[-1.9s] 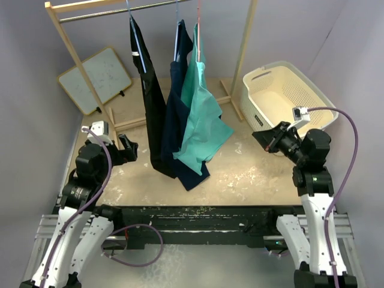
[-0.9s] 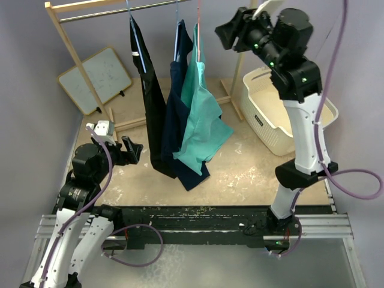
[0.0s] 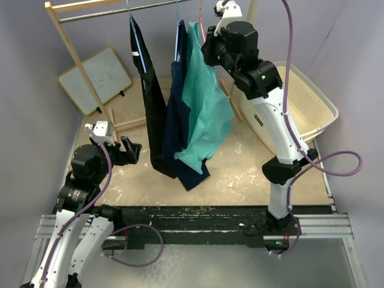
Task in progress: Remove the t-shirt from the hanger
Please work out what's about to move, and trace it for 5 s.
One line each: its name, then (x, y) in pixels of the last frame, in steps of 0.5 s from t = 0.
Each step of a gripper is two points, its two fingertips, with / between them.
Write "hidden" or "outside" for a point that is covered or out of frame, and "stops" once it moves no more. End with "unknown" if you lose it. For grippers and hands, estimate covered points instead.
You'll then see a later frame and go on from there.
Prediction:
teal t-shirt: (205, 107) (212, 100) (229, 89) (239, 117) (244, 150) (248, 178) (245, 179) (241, 172) (230, 162) (223, 161) (219, 161)
pink hanger: (203, 41) (211, 38) (231, 29) (242, 70) (237, 108) (232, 140) (233, 136) (228, 127) (208, 120) (199, 121) (192, 122)
robot's left gripper: (120, 143)/(140, 144) (121, 143)/(141, 144) (122, 140)/(143, 144) (136, 136)/(152, 147) (173, 93)/(181, 111) (214, 108)/(218, 131) (224, 120)/(225, 127) (222, 121)/(222, 121) (202, 110)/(202, 110) (193, 116)/(193, 116) (184, 117)/(185, 117)
robot's right gripper: (203, 47)/(206, 46) (214, 42)/(214, 42) (236, 21)/(236, 21) (262, 85)/(262, 85) (253, 142)/(253, 142) (245, 146)/(245, 146) (248, 144)/(248, 144) (255, 143)/(271, 132) (275, 142)/(296, 136) (274, 141)/(279, 139) (284, 136)/(284, 136)

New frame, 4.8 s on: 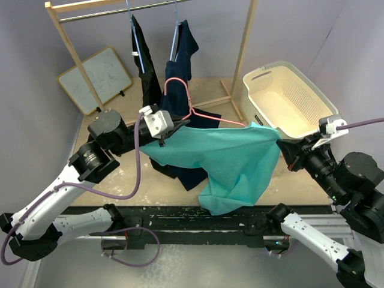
teal t-shirt: (221, 161) (214, 160) (211, 161) (209, 164) (209, 167) (209, 170) (211, 168) (218, 166) (221, 168) stops
pink hanger: (194, 122) (187, 121) (200, 119) (228, 118) (227, 133) (227, 143) (240, 140) (263, 133) (271, 125) (268, 107) (242, 54)
navy t-shirt: (184, 118) (184, 118) (184, 118) (184, 119) (184, 119) (184, 119) (184, 119) (186, 111) (188, 108) stops
robot's left gripper: (188, 117)/(188, 117) (176, 117)/(176, 117) (182, 109)/(182, 109) (218, 113)/(218, 113) (222, 130)/(222, 130) (220, 132)/(220, 132) (228, 125)/(228, 130) (224, 110)/(229, 127) (179, 115)/(189, 129) (153, 131)/(165, 141) (149, 144)/(160, 151)
robot's right gripper: (278, 137)/(278, 137) (293, 138)/(293, 138) (279, 146)/(279, 146) (282, 149)/(293, 144) (269, 152)/(281, 144) (262, 153)/(265, 150) (264, 151)/(264, 151) (287, 145)/(287, 145) (303, 140)/(303, 140) (285, 126)/(285, 126) (250, 67)/(250, 67)

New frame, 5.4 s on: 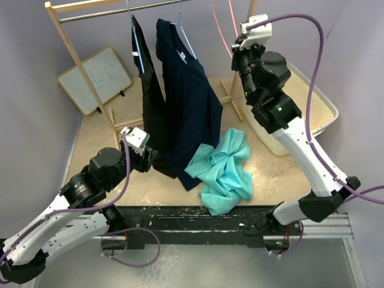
teal t-shirt: (222, 171) (222, 171) (222, 171) (222, 171) (222, 171) (222, 171) (224, 167) (253, 120) (294, 69) (317, 82) (296, 94)
pink hanger: (231, 33) (227, 35) (226, 38) (224, 40) stops
robot's right gripper: (239, 38)/(239, 38) (236, 40)/(236, 40) (230, 53)/(252, 49) (228, 131)/(249, 127) (221, 164)/(239, 165) (214, 169)/(232, 169) (223, 166)/(223, 166) (275, 78)/(275, 78) (331, 22)/(331, 22) (340, 35)/(340, 35) (303, 51)/(313, 60)

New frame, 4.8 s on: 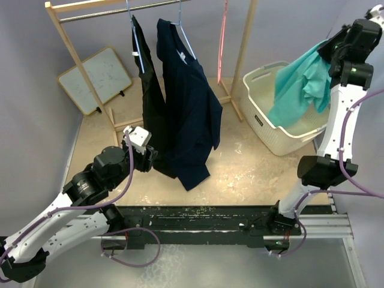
teal t-shirt: (301, 86) (288, 105) (285, 111) stops
navy t-shirt: (189, 108) (189, 108) (189, 108) (189, 108) (190, 108) (190, 108) (190, 107) (190, 105) (193, 98) (205, 106) (217, 144)
light blue hanger: (181, 42) (181, 42) (181, 42) (182, 42) (182, 42) (182, 42) (182, 42) (182, 39) (187, 30) (201, 45) (212, 102)
robot's left gripper: (146, 144)/(157, 151) (146, 144)/(158, 151) (146, 144)/(157, 151) (137, 144)/(149, 150) (139, 143)/(150, 149) (138, 143)/(149, 149) (138, 143)/(149, 149) (138, 143)/(149, 149) (137, 142)/(149, 148) (133, 141)/(150, 151) (140, 127)/(160, 146)
robot's right gripper: (322, 44)/(323, 44) (282, 55)/(294, 63) (267, 45)/(278, 48) (194, 50)/(203, 47) (191, 52)/(197, 50) (193, 46)/(194, 46) (190, 48)/(192, 47) (191, 45)/(191, 45) (196, 32)/(196, 32) (211, 48)/(211, 48) (231, 115)/(231, 115)

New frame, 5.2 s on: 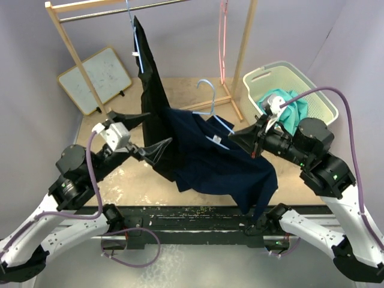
navy t-shirt: (220, 160) (223, 172) (224, 176) (213, 176) (200, 176) (189, 174) (186, 174) (189, 176) (192, 178) stops
light blue hanger: (214, 126) (213, 140) (212, 146) (205, 149) (192, 152) (177, 152) (173, 147) (176, 136) (180, 125) (189, 136) (193, 148)
black t-shirt: (155, 107) (154, 106) (149, 104) (149, 105) (149, 105) (148, 106) (147, 105) (145, 103) stops
robot's left gripper: (152, 114)/(171, 136) (183, 111)/(197, 137) (197, 125)/(201, 140) (202, 144)/(202, 144) (179, 146)/(179, 146) (170, 148)/(170, 148) (156, 143)/(156, 143) (129, 139)/(129, 139) (164, 123)/(164, 123) (172, 142)/(172, 142) (177, 150)/(177, 150)
robot's right gripper: (230, 134)/(230, 134) (233, 153)/(233, 153) (232, 155)/(232, 155) (232, 155)/(232, 154) (246, 162)/(257, 147) (241, 164)/(249, 154) (243, 153)/(243, 153) (252, 144)/(252, 144) (258, 152)/(269, 144) (262, 154)/(272, 143) (242, 143)/(250, 131)

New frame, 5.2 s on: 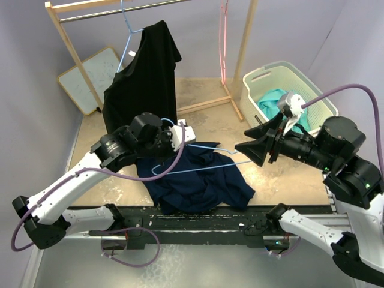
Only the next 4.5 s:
light blue hanger: (196, 154) (195, 155) (197, 155) (198, 151) (218, 140) (221, 75) (210, 36) (207, 38) (204, 40) (204, 41)
robot's left gripper: (180, 152)/(180, 152) (179, 153)/(179, 153) (181, 152)/(181, 152) (184, 146)/(184, 146) (159, 124)/(172, 140) (132, 140)/(146, 150) (128, 152)/(141, 159) (134, 153)/(147, 161) stops
robot's right gripper: (234, 142)/(243, 130) (213, 146)/(218, 138) (214, 151)/(218, 146) (216, 150)/(216, 150) (229, 146)/(229, 146) (233, 81)/(233, 81) (213, 39)/(213, 39) (204, 44)/(207, 43) (209, 95)/(231, 85) (212, 172)/(230, 168)

